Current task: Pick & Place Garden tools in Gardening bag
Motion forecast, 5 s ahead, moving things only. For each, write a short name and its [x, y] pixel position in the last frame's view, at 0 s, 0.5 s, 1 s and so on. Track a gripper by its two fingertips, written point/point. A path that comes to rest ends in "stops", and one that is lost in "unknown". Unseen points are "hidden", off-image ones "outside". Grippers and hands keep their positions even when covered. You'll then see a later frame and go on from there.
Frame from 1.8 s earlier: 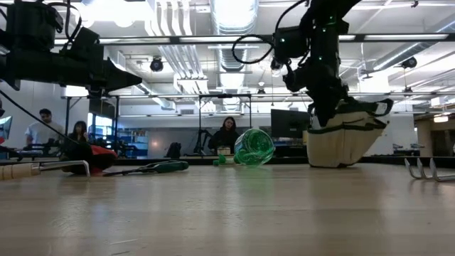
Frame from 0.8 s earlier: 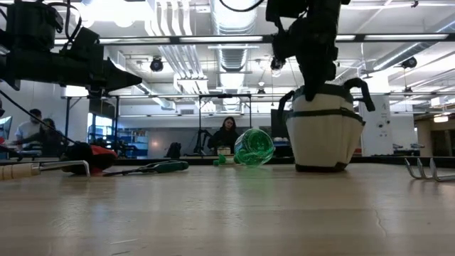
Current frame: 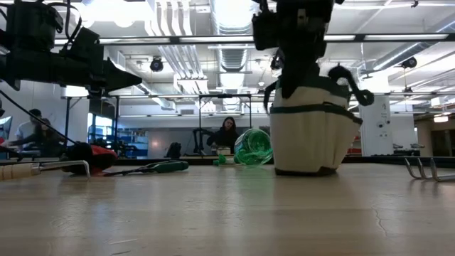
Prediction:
beige and green gardening bag: [313, 126] [291, 112] [288, 115] stops
robot's right gripper: [286, 96]/[286, 96] [269, 67]/[269, 67] [264, 70]/[264, 70] [262, 73]/[262, 73] [260, 68]/[260, 70] [267, 52]/[265, 64] [285, 28]/[280, 39] [313, 36]/[312, 38] [323, 44]/[323, 44] [319, 30]/[319, 30] [330, 32]/[330, 32]

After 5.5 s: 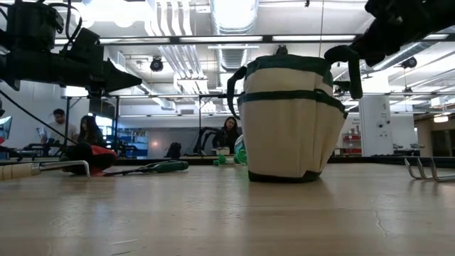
robot's left gripper: [142, 83]/[142, 83] [142, 83]/[142, 83] [142, 73]/[143, 73] [150, 49]/[150, 44] [134, 42]/[139, 30] [110, 87]/[120, 80] [93, 113]/[108, 113] [89, 130]/[104, 134] [85, 146]/[100, 156] [85, 161]/[96, 172] [95, 160]/[96, 161]
robot's right gripper: [338, 57]/[338, 57] [352, 40]/[352, 40] [356, 45]/[356, 45] stops

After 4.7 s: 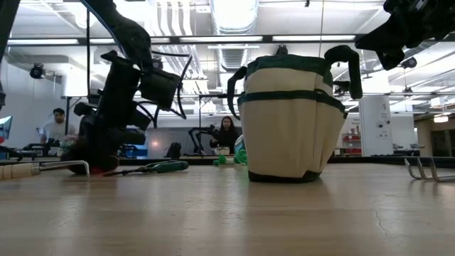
red and black gloves: [90, 159] [88, 156] [117, 127] [174, 75] [206, 39] [221, 29] [245, 24] [275, 18] [296, 20] [298, 27] [295, 36]
robot's left gripper: [91, 161]/[96, 166] [95, 158]/[96, 159] [119, 133]/[120, 133] [191, 67]/[192, 65] [210, 44]/[210, 42] [218, 24]/[218, 21] [251, 25]/[251, 22] [278, 8]/[278, 6] [300, 1]/outside [306, 40]/[307, 39] [302, 43]/[303, 43]

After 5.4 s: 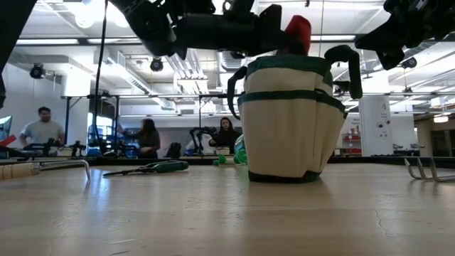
robot's left gripper: [293, 41]/[295, 40] [292, 44]/[294, 44] [292, 44]/[294, 44] [292, 46]/[294, 45] [291, 46]/[293, 46] [292, 48]/[293, 48] [290, 50]/[295, 49] [282, 51]/[294, 48] [273, 49]/[283, 44] [236, 54]/[244, 46] [217, 49]/[224, 39]
robot's right gripper: [356, 46]/[356, 46] [346, 28]/[346, 28] [323, 15]/[320, 22] [312, 19]/[303, 32] [298, 30]/[293, 37] [293, 41]/[292, 42] [293, 40]/[293, 40] [294, 40]/[294, 40] [294, 28]/[294, 28] [296, 25]/[296, 25] [297, 22]/[297, 22]

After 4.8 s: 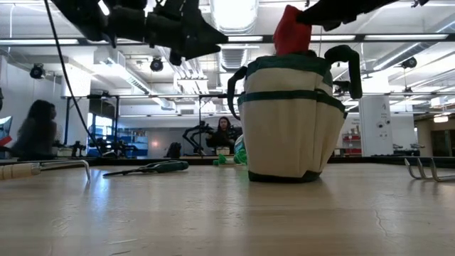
red and black gloves: [294, 37] [299, 38] [297, 47] [293, 63] hidden hidden hidden hidden hidden hidden hidden
robot's right gripper: [295, 21]/[295, 21] [304, 21]/[304, 21] [300, 35]/[300, 35] [297, 51]/[297, 51] [295, 70]/[295, 70] [295, 83]/[295, 83] [294, 93]/[294, 93] [293, 94]/[293, 94] [290, 88]/[292, 88] [293, 88]/[297, 88] [289, 74]/[292, 73]

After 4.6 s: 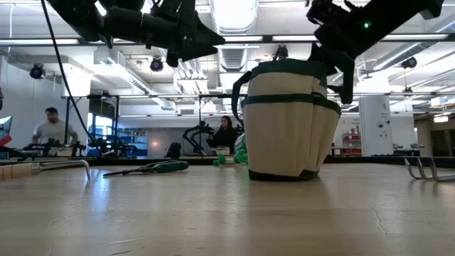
robot's left gripper: [218, 51]/[225, 42] [218, 52]/[225, 43] [218, 55]/[224, 46] [204, 74]/[214, 67] [200, 89]/[209, 84] [208, 128]/[214, 127] [206, 142]/[209, 142] [211, 152]/[213, 153] [213, 162]/[215, 163] [216, 164]/[218, 165] [219, 164]/[219, 165]
robot's right gripper: [291, 84]/[295, 84] [288, 66]/[291, 65] [324, 49]/[328, 49] [339, 51]/[341, 52] [338, 49]/[340, 49] [338, 50]/[340, 51] [339, 52]/[340, 53] [339, 55]/[340, 55] [339, 57]/[341, 57] [337, 54]/[339, 54] [337, 54]/[339, 54]

